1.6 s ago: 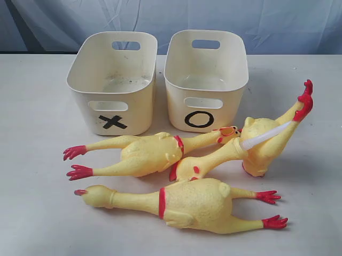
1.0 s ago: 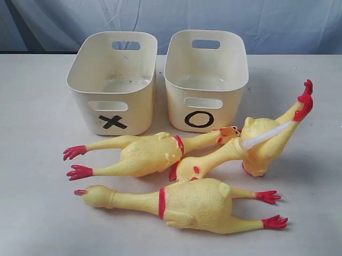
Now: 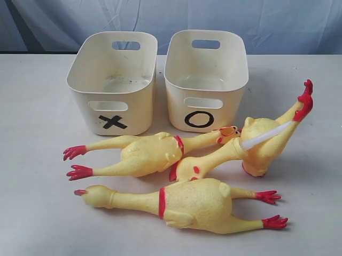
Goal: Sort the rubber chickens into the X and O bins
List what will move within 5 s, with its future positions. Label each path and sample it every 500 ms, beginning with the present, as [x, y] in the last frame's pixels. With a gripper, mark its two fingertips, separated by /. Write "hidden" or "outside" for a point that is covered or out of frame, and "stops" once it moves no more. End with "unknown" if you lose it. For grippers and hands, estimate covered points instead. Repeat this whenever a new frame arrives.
whole rubber chicken: [184, 206] [184, 206] [184, 206] [184, 206] [180, 208] [174, 211] [167, 214] [193, 89] [221, 18] [215, 28] [204, 41]
whole rubber chicken: [150, 154] [150, 154] [150, 154] [150, 154] [151, 151] [152, 147] [154, 142] stops
rubber chicken head with white tube: [223, 154] hidden hidden hidden hidden hidden hidden [209, 139] stops
headless rubber chicken body: [273, 134] hidden hidden [273, 134] [271, 128] [269, 118] [268, 108] stops
robot's right gripper: outside outside [164, 219]/[164, 219] [202, 227]/[201, 211] [190, 245]/[189, 193] [207, 234]/[200, 202] outside/[210, 229] [136, 57]/[152, 20] outside [200, 19]/[215, 10] [194, 44]/[223, 27]

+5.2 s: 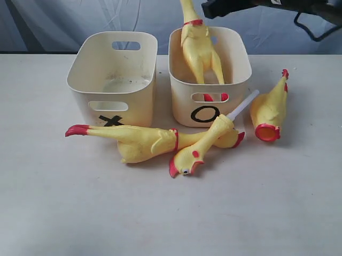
whole rubber chicken: [199, 47] [199, 54] [199, 57] stops
whole rubber chicken: [154, 141] [154, 141] [139, 152] [113, 171] [88, 189] [68, 150] [74, 64] [87, 10] [116, 7] [171, 10] [199, 17]
rubber chicken head with white tube: [209, 139] [209, 139] [200, 146] [186, 159] [172, 172] [165, 181] [160, 173] [155, 167] stops
robot's right gripper: [200, 8]/outside [149, 157]/[158, 123] [149, 176]/[148, 139] [142, 171]/[145, 146] [109, 214]/[107, 186] [41, 188]/[39, 157] [33, 42]/[52, 21] outside outside outside outside

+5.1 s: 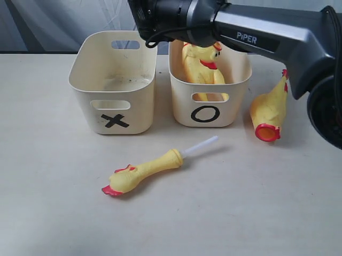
whole rubber chicken: [203, 19] [211, 27] [219, 35] [225, 42] stops
rubber chicken head with white tube: [155, 167] [155, 167] [155, 167] [155, 167] [155, 167] [155, 167] [155, 167] [155, 167] [123, 165] [105, 146] [107, 103]
cream bin marked X: [114, 82] [114, 82] [114, 82] [115, 83] [118, 89] [121, 95] [122, 97] [120, 95] [119, 93] stops
robot's right gripper: outside outside [192, 19]/[220, 1] [187, 37]/[217, 11] [127, 101]/[132, 86] [126, 92]/[134, 66] [145, 186]/[149, 159] [152, 191]/[150, 164] [156, 191]/[155, 181] [57, 151]/[58, 138] [104, 10]/outside

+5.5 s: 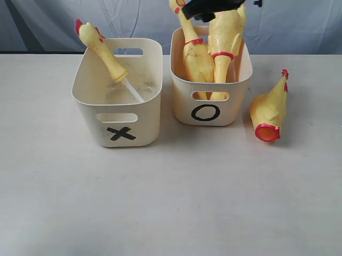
whole rubber chicken: [199, 57] [199, 57] [229, 51] [253, 54] [260, 66] stops
whole rubber chicken: [225, 43] [225, 43] [253, 52] [272, 65] [274, 77] stops
rubber chicken head with white tube: [109, 60] [109, 60] [109, 60] [109, 60] [109, 60] [109, 60] [109, 60] [109, 60] [109, 60] [109, 60] [120, 62]
headless rubber chicken body: [270, 108] [270, 108] [278, 116] [296, 111] [317, 95] [322, 95] [327, 94] [332, 94] [229, 35] [144, 30] [113, 74]
cream bin marked O: [211, 76] [210, 76] [223, 70] [232, 67] stops
robot's right gripper: [191, 31]/[216, 17] [257, 93]/[290, 93] [270, 111]/[303, 113] [287, 123]/[294, 123] [311, 90]/[318, 88] [321, 87]/[328, 86] [329, 135]/[336, 133] [331, 83]/[338, 82] outside outside [127, 13]/[156, 8]

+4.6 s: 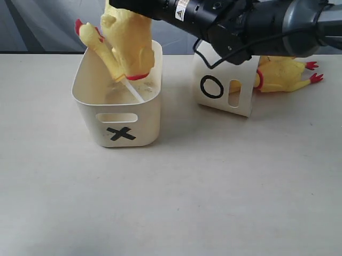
whole rubber chicken: [274, 77] [274, 77] [274, 77] [274, 77] [274, 77] [274, 77] [274, 77] [274, 77] [274, 77] [275, 77] [280, 80]
rubber chicken head with white tube: [109, 60] [122, 63] stops
headless rubber chicken body: [128, 31] [110, 84] stops
robot's right gripper: outside [155, 19]/[184, 9] [220, 36]/[250, 29] [252, 57]/[283, 52] [262, 49]/[290, 45] [253, 61]/[278, 67] [276, 62]/[296, 73] [336, 71]/[336, 71] [263, 56]/[265, 59] [261, 58]/[272, 78] [225, 63]/[226, 66]

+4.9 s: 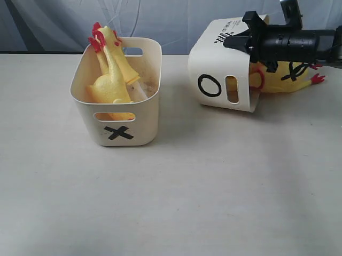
whole rubber chicken: [259, 65] [250, 66] [242, 68] [237, 68] stops
whole rubber chicken: [275, 77] [297, 92] [319, 107] [332, 117] [332, 118] [332, 118] [332, 124] [332, 126] [303, 100] [274, 75] [251, 54]
cream bin marked O: [228, 65] [231, 74] [233, 84] [235, 90] stops
robot's right gripper: [226, 60]/[229, 65] [241, 108]/[242, 108] [198, 114]/[202, 114] [191, 105]/[221, 101] [279, 62]/[315, 49] [336, 114]/outside [333, 150]/outside [338, 156]/outside outside outside [243, 25]/[245, 26]

